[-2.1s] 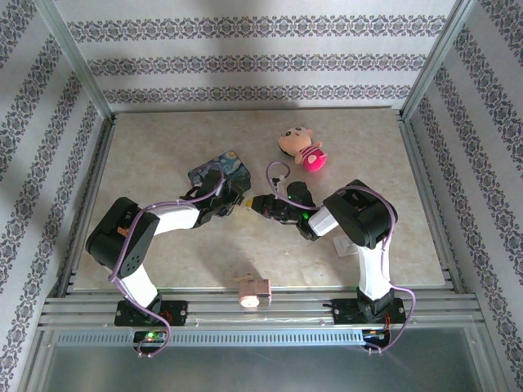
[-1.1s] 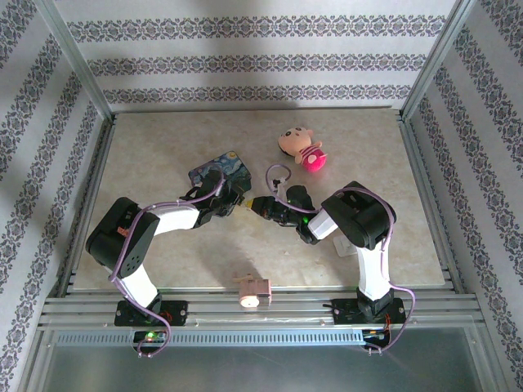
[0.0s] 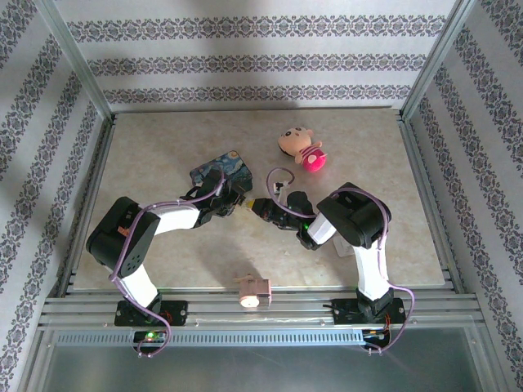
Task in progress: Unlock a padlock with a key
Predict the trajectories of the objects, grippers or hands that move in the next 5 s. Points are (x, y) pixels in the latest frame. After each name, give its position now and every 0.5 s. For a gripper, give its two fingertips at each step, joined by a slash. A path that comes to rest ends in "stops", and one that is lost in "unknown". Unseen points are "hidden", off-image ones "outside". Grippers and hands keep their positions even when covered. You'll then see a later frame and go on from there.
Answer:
robot's left gripper: (240, 199)/(244, 193) (241, 199)/(245, 193) (242, 199)/(246, 193) (242, 198)/(246, 193) (242, 199)/(246, 193) (242, 199)/(246, 194) (242, 200)/(246, 195) (243, 201)/(247, 195) (246, 206)/(256, 194) (247, 211)/(264, 195) (242, 211)/(257, 199)

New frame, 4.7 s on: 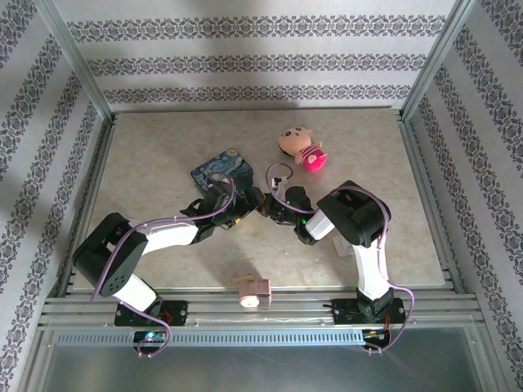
blue Starry Night tin box: (222, 174) (221, 174) (221, 174) (221, 174) (220, 174) (220, 174) (219, 173) (220, 173) (224, 176) (228, 179) (230, 181)
robot's left gripper: (246, 211)/(263, 196) (243, 206)/(256, 196) (240, 207)/(250, 200) (231, 201)/(241, 192) (230, 203)/(240, 193) (235, 202)/(241, 193) (236, 195)/(238, 191) (236, 193)/(237, 192) (239, 197)/(240, 196) (241, 205)/(242, 204) (245, 208)/(246, 207)
robot's right gripper: (247, 197)/(247, 197) (246, 195)/(246, 195) (246, 195)/(246, 195) (245, 194)/(245, 194) (243, 195)/(243, 195) (243, 194)/(243, 194) (244, 195)/(244, 195) (244, 196)/(244, 196) (252, 201)/(255, 203) (249, 211)/(252, 210) (244, 218)/(251, 214)

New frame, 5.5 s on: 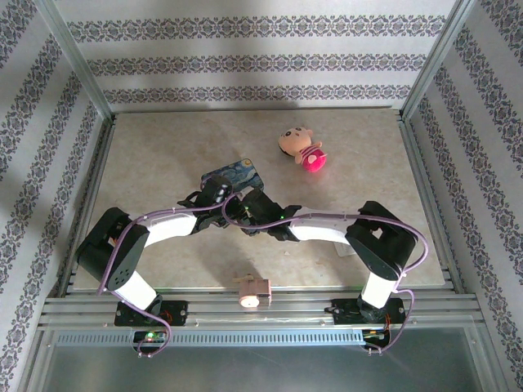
blue Starry Night tin box: (233, 184) (230, 182) (228, 181) stops
robot's left gripper: (245, 209)/(246, 208) (243, 207)/(244, 207) (242, 207)/(243, 206) (242, 207)/(243, 206) (243, 207)/(246, 205) (234, 215)/(251, 198) (221, 203)/(241, 189) (200, 197)/(225, 186) (188, 191)/(215, 181) (192, 190)/(218, 181) (192, 189)/(219, 181)
robot's right gripper: (240, 219)/(248, 214) (241, 215)/(250, 208) (243, 212)/(244, 211) (244, 212)/(244, 212) (246, 209)/(246, 209) (247, 204)/(247, 204) (246, 202)/(247, 202) (245, 203)/(251, 203) (239, 202)/(251, 199) (235, 206)/(251, 198) (235, 207)/(249, 198)

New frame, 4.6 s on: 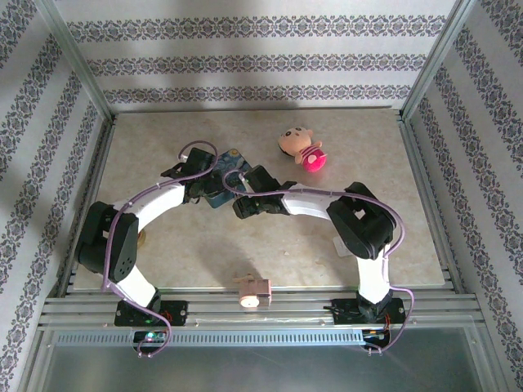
robot's right gripper: (236, 207)/(252, 199) (236, 206)/(249, 198) (239, 203)/(245, 200) (238, 201)/(244, 200) (238, 199)/(243, 199) (236, 197)/(240, 197) (235, 195)/(240, 196) (235, 194)/(239, 196) (235, 193)/(239, 195) (233, 188)/(236, 190) (241, 188)/(244, 190)

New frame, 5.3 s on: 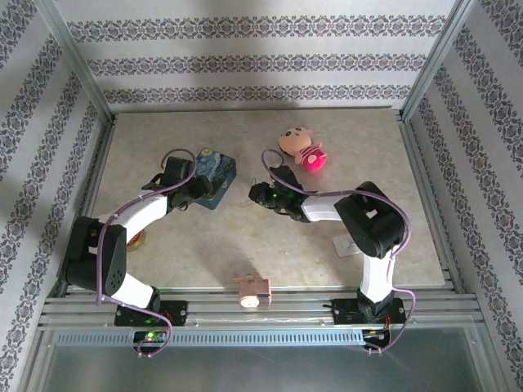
blue Starry Night tin box: (213, 179) (212, 179) (212, 179) (211, 179) (210, 179) (210, 179) (210, 179) (211, 179) (220, 178) (229, 179) (229, 179)
small black padlock: (254, 188) hidden hidden (285, 210) stops
small silver keys on a ring: (253, 201) hidden hidden hidden hidden (275, 201) stops
robot's left gripper: (191, 194)/(207, 185) (184, 196)/(207, 184) (181, 195)/(204, 182) (177, 197)/(200, 183) (174, 200)/(196, 185) (173, 200)/(194, 184) (178, 198)/(195, 182) (183, 197)/(196, 186) (196, 179)/(202, 174) (204, 173)/(211, 167) (164, 163)/(188, 152)
robot's right gripper: (249, 191)/(253, 193) (272, 200)/(277, 201) (288, 207)/(293, 206) (283, 207)/(288, 205) (276, 208)/(288, 205) (259, 179)/(279, 174) (224, 149)/(239, 145) (221, 156)/(230, 154) (238, 168)/(246, 168) (246, 178)/(257, 177) (276, 166)/(298, 166)

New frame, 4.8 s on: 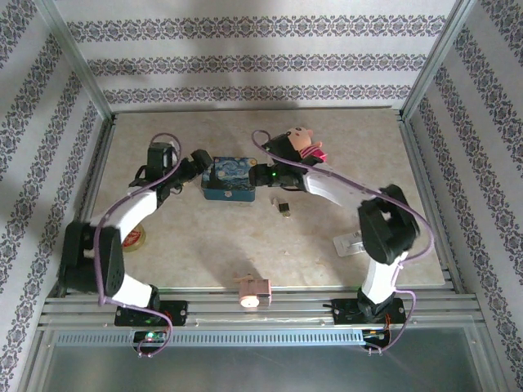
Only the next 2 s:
robot's left gripper: (191, 171)/(209, 157) (138, 194)/(166, 184) (143, 193)/(173, 190) (155, 187)/(182, 188) (161, 178)/(187, 180)
robot's right gripper: (253, 174)/(269, 173) (309, 179)/(338, 180) (328, 190)/(358, 188) (339, 184)/(369, 182) (334, 184)/(362, 182)

